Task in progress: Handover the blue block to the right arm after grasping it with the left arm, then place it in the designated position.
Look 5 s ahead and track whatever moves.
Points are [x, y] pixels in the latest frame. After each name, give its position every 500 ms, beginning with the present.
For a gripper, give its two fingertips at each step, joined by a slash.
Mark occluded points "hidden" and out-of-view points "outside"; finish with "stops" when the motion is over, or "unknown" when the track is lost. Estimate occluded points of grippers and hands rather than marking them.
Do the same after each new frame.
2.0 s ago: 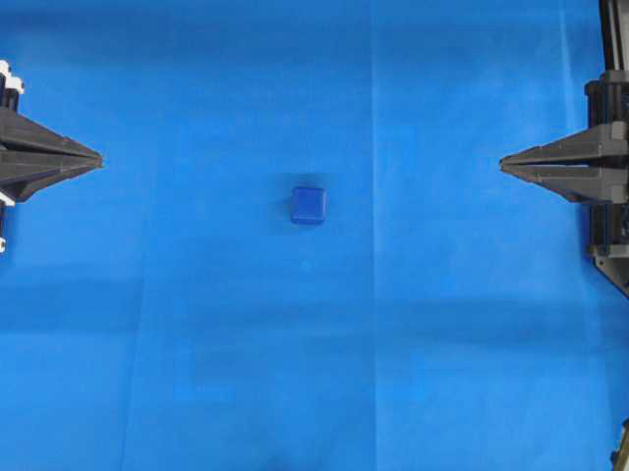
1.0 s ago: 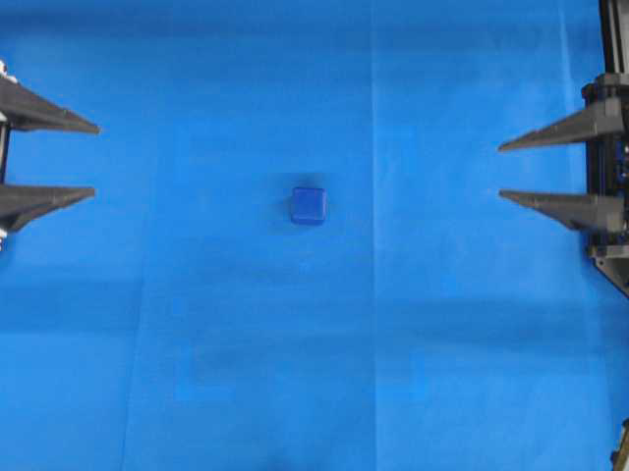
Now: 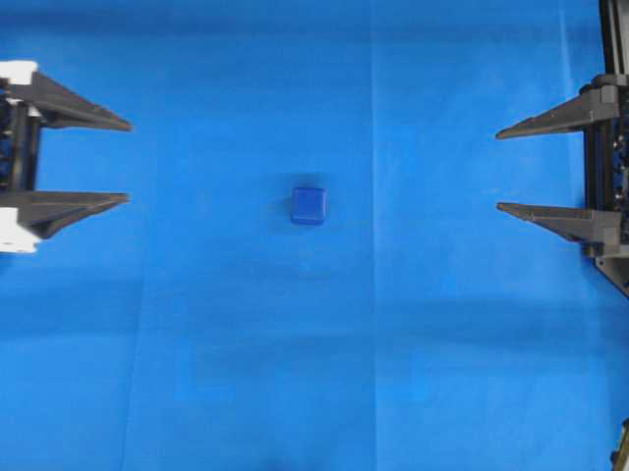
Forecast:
robot's left gripper: [131, 117]/[122, 206] [247, 109]/[246, 196] [327, 94]/[332, 180] [324, 109]/[330, 189] [321, 130]/[325, 205] [321, 129]/[325, 204] [322, 129]/[326, 204] [323, 128]/[327, 204] [320, 140]/[324, 212] [324, 161]/[329, 227] [319, 179]/[324, 239]
robot's right gripper: [510, 217]/[502, 125] [506, 217]/[499, 126] [504, 218]/[497, 127] [504, 217]/[497, 126] [503, 219]/[496, 128] [500, 219]/[494, 129] [500, 219]/[493, 130] [500, 220]/[493, 130] [500, 219]/[493, 130] [497, 221]/[491, 131] [492, 222]/[486, 134]

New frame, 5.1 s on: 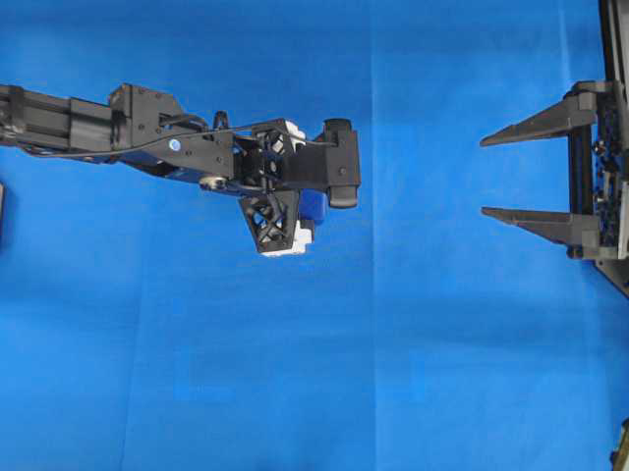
blue block: [309, 205] [307, 203] [306, 203] [300, 190] [304, 166] [306, 159] [305, 159] [305, 158] [300, 156] [282, 148] [260, 149]
robot's left gripper: [317, 182]/[322, 242] [317, 193]/[319, 229] [314, 197]/[316, 229] [309, 184]/[310, 218] [317, 156]/[319, 196] [319, 150]/[321, 191] [319, 151]/[321, 192] [319, 151]/[321, 192] [316, 147]/[318, 189] [305, 137]/[306, 182] [272, 136]/[270, 185]

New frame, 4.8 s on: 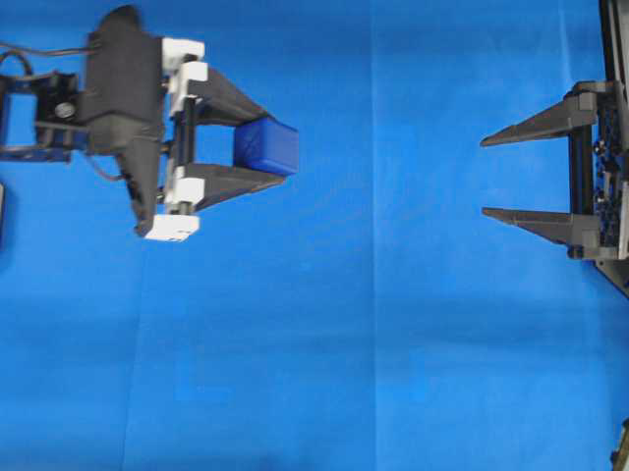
blue block: [265, 146] [254, 152] stops
robot's left gripper: [284, 132]/[284, 180] [272, 136]/[270, 185] stops
robot's right gripper: [492, 222]/[486, 134] [492, 222]/[486, 133] [493, 221]/[486, 132] [491, 225]/[490, 133] [487, 216]/[498, 159] [486, 212]/[500, 167] [486, 213]/[500, 167] [486, 213]/[500, 167] [464, 210]/[474, 163] [359, 202]/[351, 151] [269, 202]/[244, 152]

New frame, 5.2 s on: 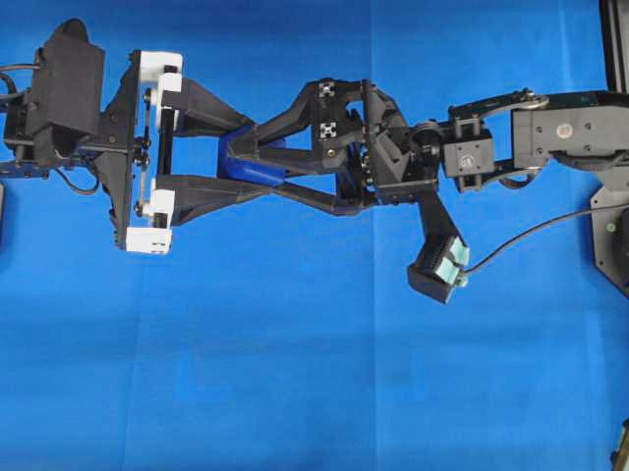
blue block: [252, 156] [252, 155] [252, 155] [251, 154] [251, 154] [292, 150] [358, 143] [398, 139] [404, 140] [409, 141] [410, 141]
robot's left gripper: [271, 140]/[269, 188] [271, 140]/[269, 189] [271, 140]/[269, 189] [272, 137]/[270, 187] [274, 116]/[269, 210] [264, 118]/[259, 212] [250, 117]/[244, 211] stops
robot's right gripper: [259, 202]/[233, 151] [256, 190]/[237, 156] [254, 184]/[239, 158] [255, 181]/[239, 155] [254, 180]/[239, 153] [292, 180]/[279, 154] [383, 167]/[379, 139] [394, 167]/[390, 135] [396, 178]/[392, 125] [403, 171]/[403, 121] [404, 170]/[404, 120]

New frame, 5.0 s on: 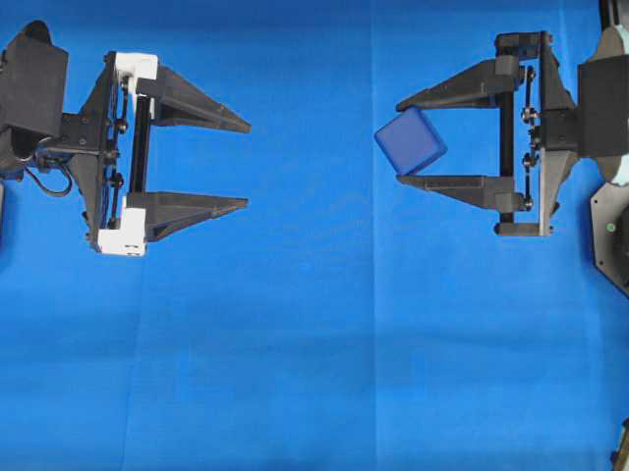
blue block: [410, 141] [410, 141] [411, 141] [422, 149] [434, 157] [433, 161] [387, 185] [341, 207] [304, 224] [291, 227] [294, 225]
robot's right gripper: [404, 170]/[404, 120] [404, 171]/[404, 121] [404, 171]/[404, 121] [408, 172]/[409, 124] [425, 185]/[428, 140] [424, 186]/[428, 141] [379, 213]/[380, 171] [330, 234]/[331, 198] [298, 251]/[298, 218] [281, 252]/[282, 220] [282, 252]/[283, 219]

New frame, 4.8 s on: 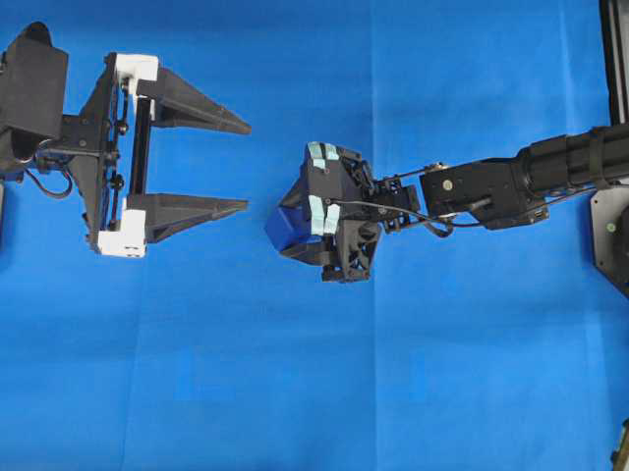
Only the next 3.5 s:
blue block: [289, 227] [302, 223] stops
robot's right gripper: [282, 252]/[283, 219] [282, 264]/[284, 205] [282, 258]/[284, 202] [310, 223]/[316, 157] [369, 180]/[379, 106] [392, 173]/[402, 97] [402, 186]/[404, 107] [410, 201]/[406, 121]

